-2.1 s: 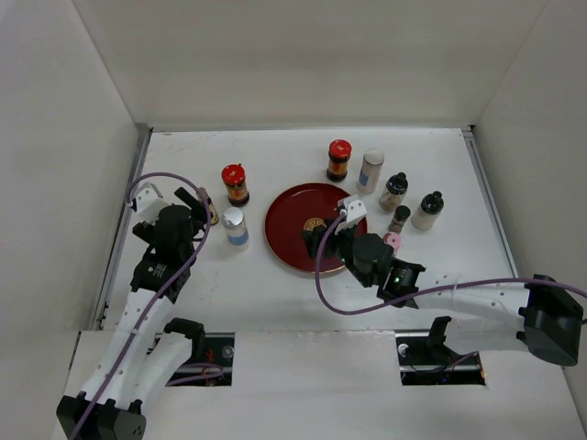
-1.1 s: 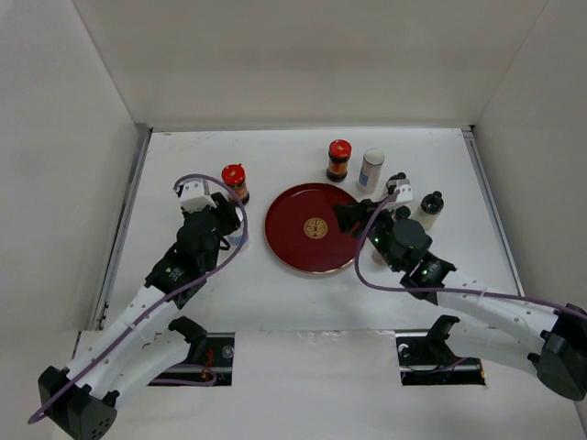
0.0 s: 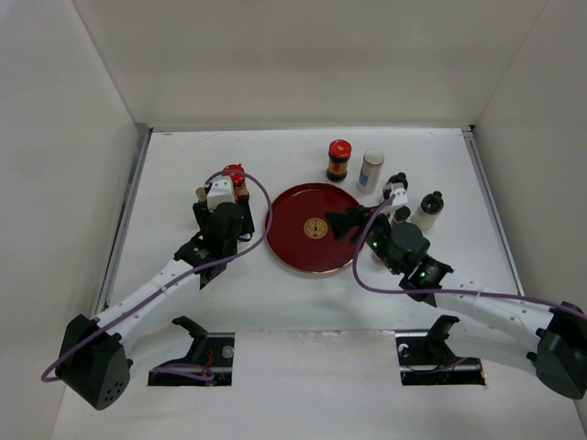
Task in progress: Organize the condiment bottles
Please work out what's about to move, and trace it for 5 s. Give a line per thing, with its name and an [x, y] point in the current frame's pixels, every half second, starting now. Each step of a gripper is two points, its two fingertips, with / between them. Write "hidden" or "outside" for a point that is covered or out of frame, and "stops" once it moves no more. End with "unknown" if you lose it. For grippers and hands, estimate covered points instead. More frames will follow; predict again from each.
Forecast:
silver-lid shaker with blue label: [235, 228] hidden [273, 199] [298, 189] stops
pink-cap spice jar: [387, 249] [387, 249] [387, 249] [387, 249] [387, 249] [387, 249] [387, 249] [387, 249] [380, 244] [343, 212] [322, 191]
robot's left gripper: [215, 217]/[242, 213] [221, 215]/[242, 213] [261, 181]/[282, 181] [285, 175]/[305, 176] [283, 167]/[314, 169] [261, 176]/[275, 175] [264, 219]/[279, 219] [262, 222]/[278, 222] [248, 217]/[263, 215] [242, 218]/[257, 215] [242, 218]/[257, 215]
robot's right gripper: [326, 212]/[345, 208] [325, 212]/[345, 208] [352, 200]/[361, 200] [355, 199]/[367, 201] [358, 199]/[373, 202] [365, 208]/[376, 211] [380, 226]/[407, 233] [381, 235]/[406, 241] [386, 234]/[401, 238] [338, 201]/[354, 202] [322, 176]/[336, 176]

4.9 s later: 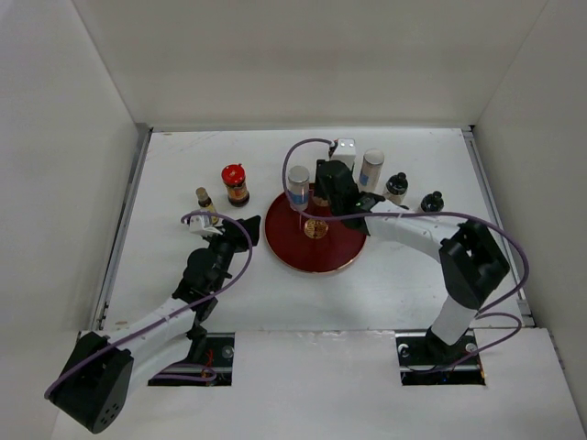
red-lid sauce jar: hidden hidden [338, 160] [338, 160] [338, 160] [338, 160] [344, 161] [347, 192] stops
robot's right gripper: [321, 178]/[335, 179] [317, 179]/[335, 179] [331, 167]/[342, 168] [336, 150]/[361, 153] [328, 150]/[355, 151] [329, 150]/[350, 150] [337, 146]/[359, 146] [339, 179]/[361, 179] [333, 178]/[358, 178] [362, 143]/[390, 149] [359, 153]/[384, 157]

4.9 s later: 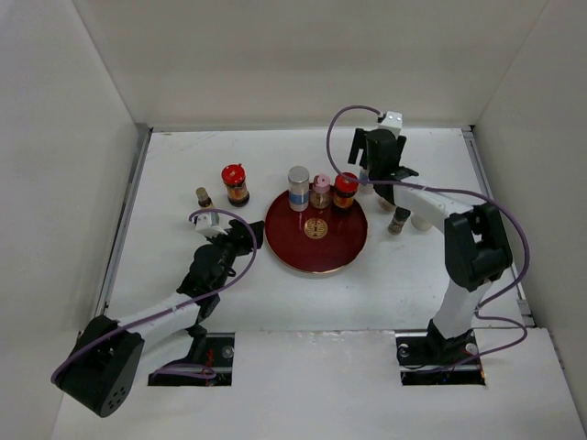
silver-lid shaker with blue label: [370, 170] [370, 170] [378, 175] [353, 216] [326, 206] [321, 205] stops
robot's right gripper: [358, 150]/[384, 154] [363, 155]/[382, 158] [375, 158]/[396, 161] [346, 199]/[367, 199] [317, 191]/[337, 189] [308, 187]/[333, 184] [376, 169]/[386, 171] [389, 212]/[414, 219] [395, 210]/[409, 215] [378, 197]/[392, 200] [348, 201]/[362, 202]

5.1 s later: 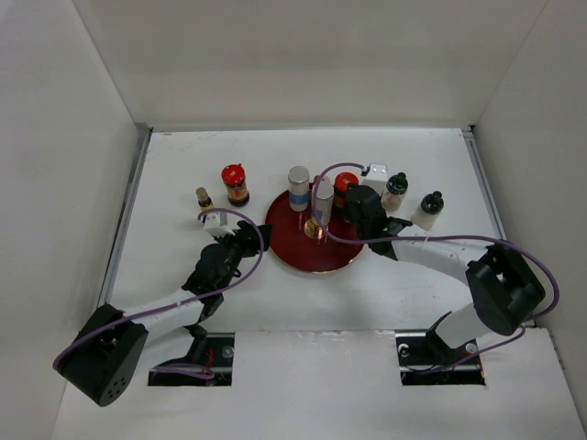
black-cap bottle of tan seasoning: [393, 192] [393, 192] [393, 192] [393, 192] [393, 192] [393, 192] [390, 175] [346, 209] [337, 228] stops
robot's right gripper: [348, 201]/[362, 202] [349, 201]/[363, 203] [347, 203]/[371, 206] [382, 180]/[397, 185] [387, 175]/[412, 184] [387, 178]/[405, 185] [388, 161]/[409, 167] [339, 198]/[360, 197] [327, 216]/[346, 214] [326, 211]/[349, 210] [395, 179]/[407, 184]

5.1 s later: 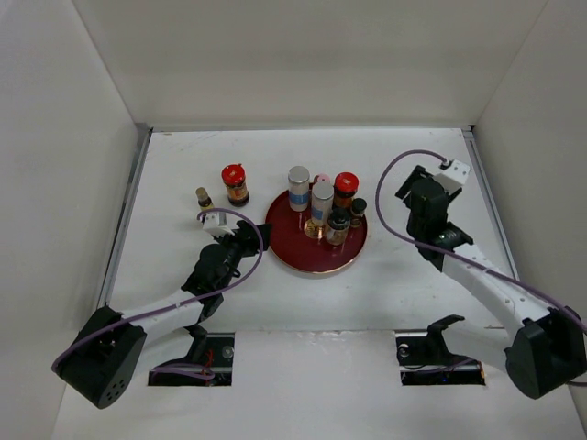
black-cap bottle of white seasoning: hidden [427, 211] [425, 210] [403, 214] [364, 232] [329, 245] [320, 248] stops
robot's left gripper: [251, 226]/[270, 223] [253, 228]/[272, 225] [253, 228]/[272, 225] [253, 227]/[272, 225] [253, 227]/[272, 224] [253, 225]/[271, 222] [253, 225]/[271, 222] [248, 223]/[266, 221] [240, 200]/[257, 197] [226, 183]/[255, 178] [219, 180]/[248, 176]
robot's right gripper: [410, 180]/[432, 191] [423, 190]/[449, 203] [423, 197]/[441, 207] [399, 190]/[419, 197] [354, 230]/[376, 230] [324, 236]/[344, 234] [315, 239]/[335, 237] [307, 239]/[333, 233] [331, 214]/[337, 213] [328, 231]/[349, 227] [325, 229]/[348, 225]

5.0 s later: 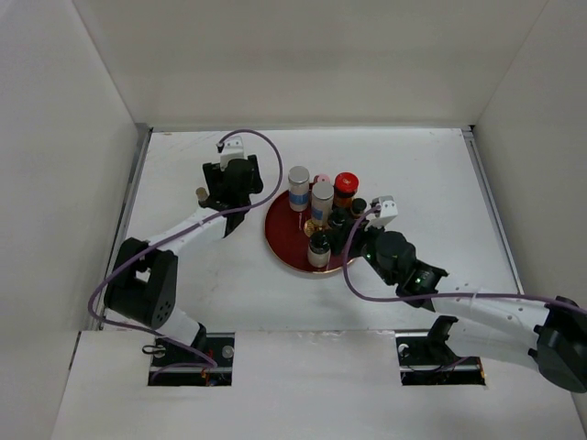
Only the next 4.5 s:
robot's left gripper: [219, 180]/[248, 176] [222, 180]/[250, 176] [225, 181]/[247, 179] [233, 184]/[258, 182] [268, 200]/[292, 201] [276, 203]/[300, 204] [277, 195]/[307, 196] [200, 189]/[228, 178] [190, 202]/[215, 190] [193, 194]/[211, 185]

